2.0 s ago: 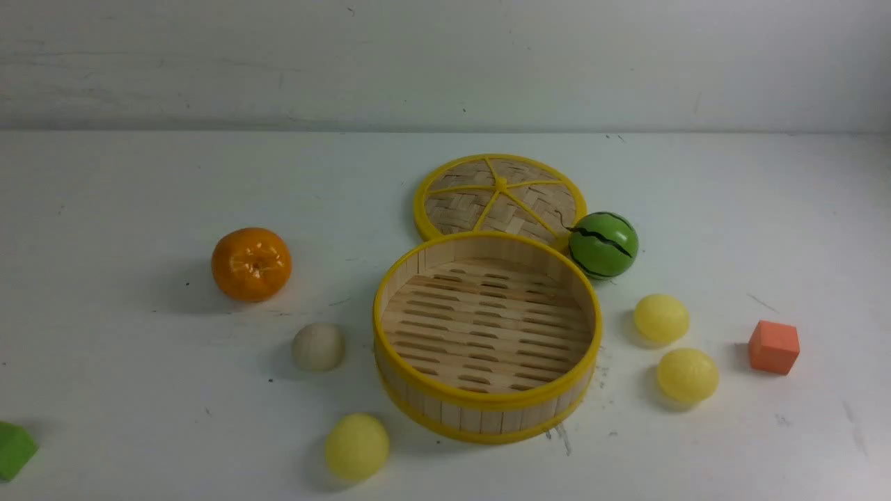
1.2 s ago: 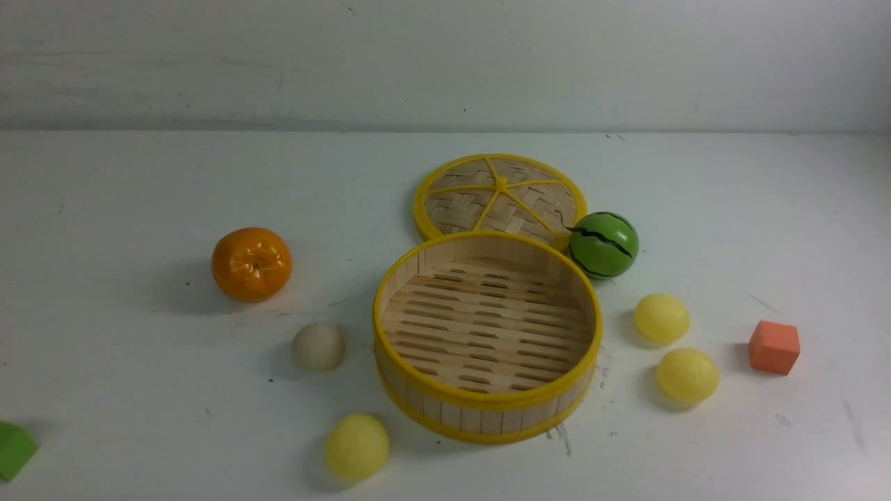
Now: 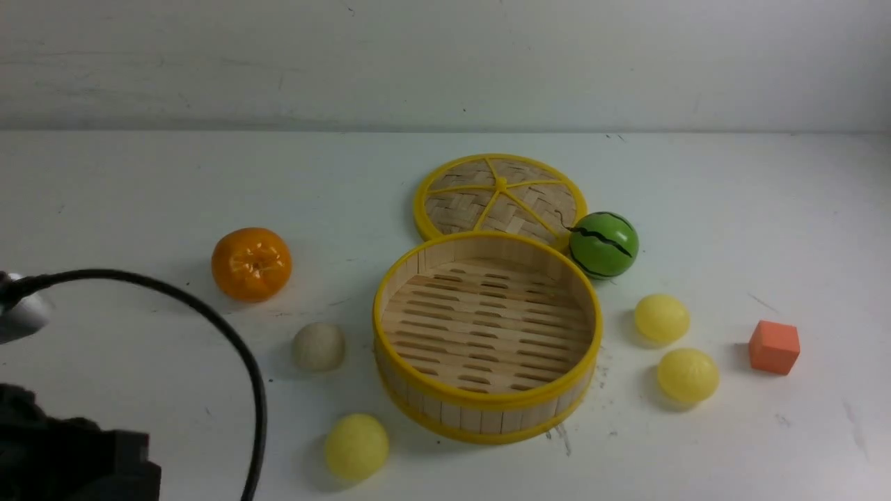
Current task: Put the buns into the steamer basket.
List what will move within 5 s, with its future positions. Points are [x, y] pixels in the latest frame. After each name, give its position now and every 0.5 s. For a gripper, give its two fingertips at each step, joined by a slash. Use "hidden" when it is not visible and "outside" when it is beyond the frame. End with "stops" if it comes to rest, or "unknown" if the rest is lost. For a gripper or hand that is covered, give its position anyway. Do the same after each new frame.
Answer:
yellow bun: [356, 447] [356, 447] [356, 447] [356, 447] [356, 447] [356, 447] [356, 447] [356, 447] [354, 448] [394, 319] [419, 298]
robot's left gripper: [132, 493]/[133, 493] [343, 432]/[343, 432] [357, 428]/[365, 432] [358, 424]/[384, 437] [358, 424]/[384, 437] [359, 424]/[383, 436] [359, 424]/[383, 436] [363, 426]/[379, 434] [364, 428]/[364, 428] [377, 301]/[377, 301] [428, 277]/[428, 277]

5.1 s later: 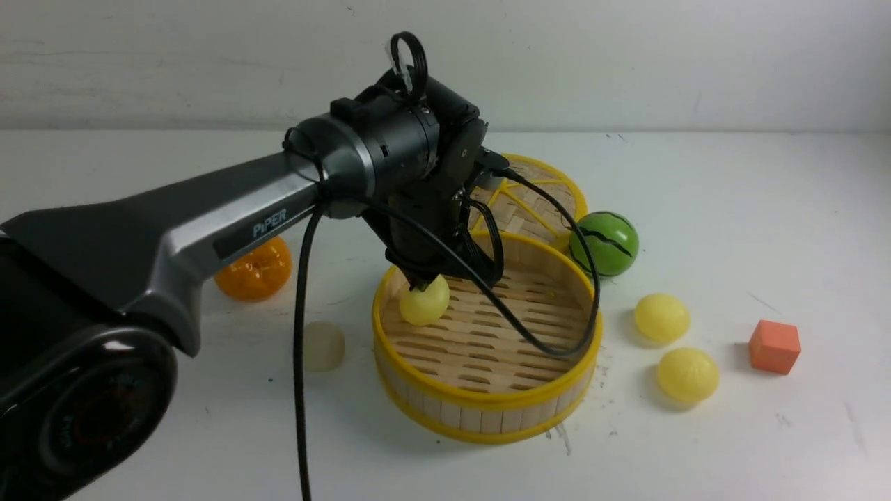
white bun: [319, 347] [319, 347] [319, 347] [319, 347] [319, 349] [338, 345] [428, 335] [465, 358] stops
robot's left gripper: [426, 277]/[426, 277] [403, 255]/[442, 276] [292, 296]/[293, 296] [309, 321]/[321, 324] [307, 331]/[329, 337] [310, 337]/[310, 337] [443, 321]/[443, 321] [466, 348]/[471, 350] [443, 280]/[480, 293] [333, 242]/[333, 242] [222, 452]/[222, 452]

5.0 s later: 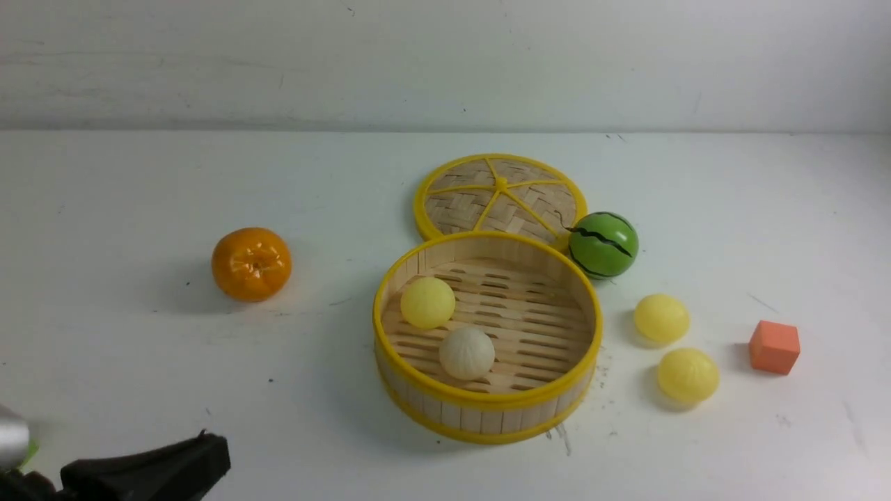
yellow bun: [688, 376] [688, 376] [688, 376] [688, 376] [688, 376] [688, 377] [688, 380] [643, 309] [545, 278] [501, 285] [500, 291]
robot's left gripper: [222, 452]/[222, 452] [212, 486]/[212, 486] [212, 489]/[212, 489] stops
robot's right gripper: outside outside [837, 407]/[868, 407] [665, 369]/[680, 368] [682, 346]/[708, 343] [674, 360]/[699, 357] [687, 365]/[687, 365] [670, 297]/[670, 297] [517, 248]/[518, 248] [484, 273]/[514, 269] [681, 249]/[711, 246]

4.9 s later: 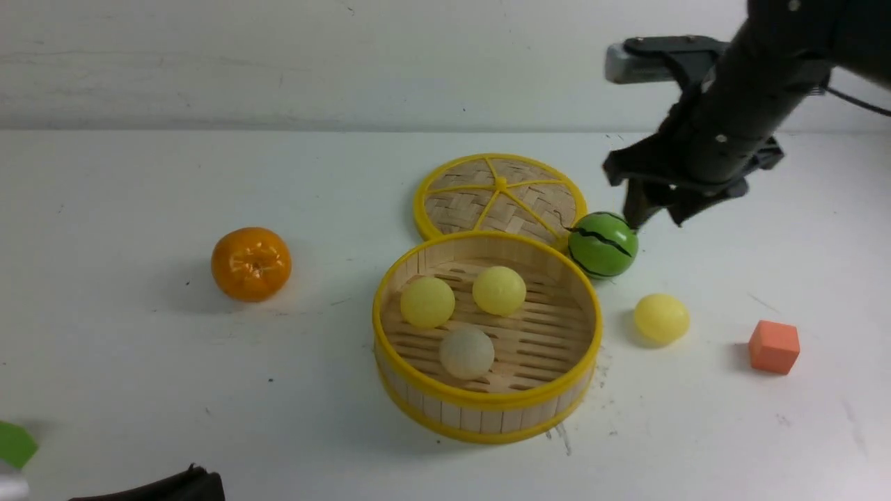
yellow bun: [661, 319] [661, 319] [661, 319] [661, 319] [661, 319] [628, 319] [544, 325] [538, 336] stops
robot's right gripper: [625, 221]/[664, 216] [674, 295]/[697, 295] [657, 313]/[681, 314] [659, 292]/[684, 293] [652, 304]/[670, 305] [668, 290]/[668, 290] [545, 295]/[546, 295] [531, 324]/[543, 321] [582, 294]/[627, 282] [890, 309]/[890, 309] outside

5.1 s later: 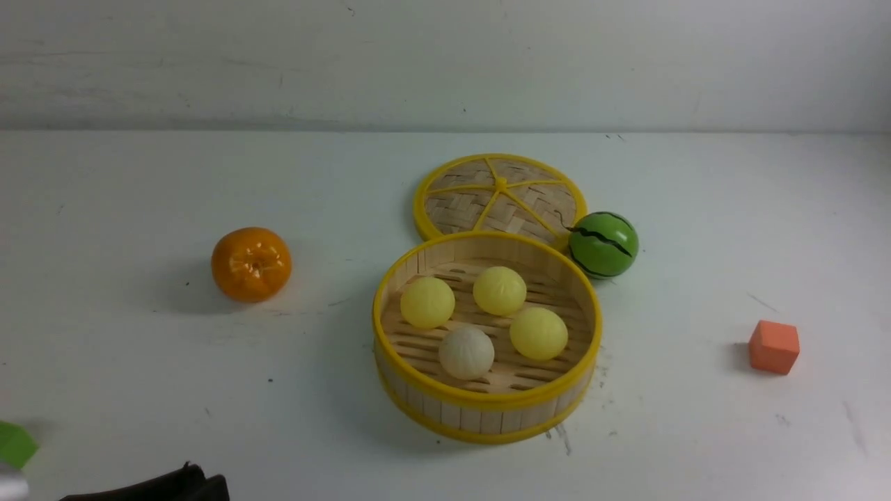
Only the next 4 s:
robot's left gripper: [202, 485]/[223, 495] [201, 486]/[223, 497] [200, 486]/[225, 499] [199, 484]/outside [93, 421]/[121, 429] outside outside stops

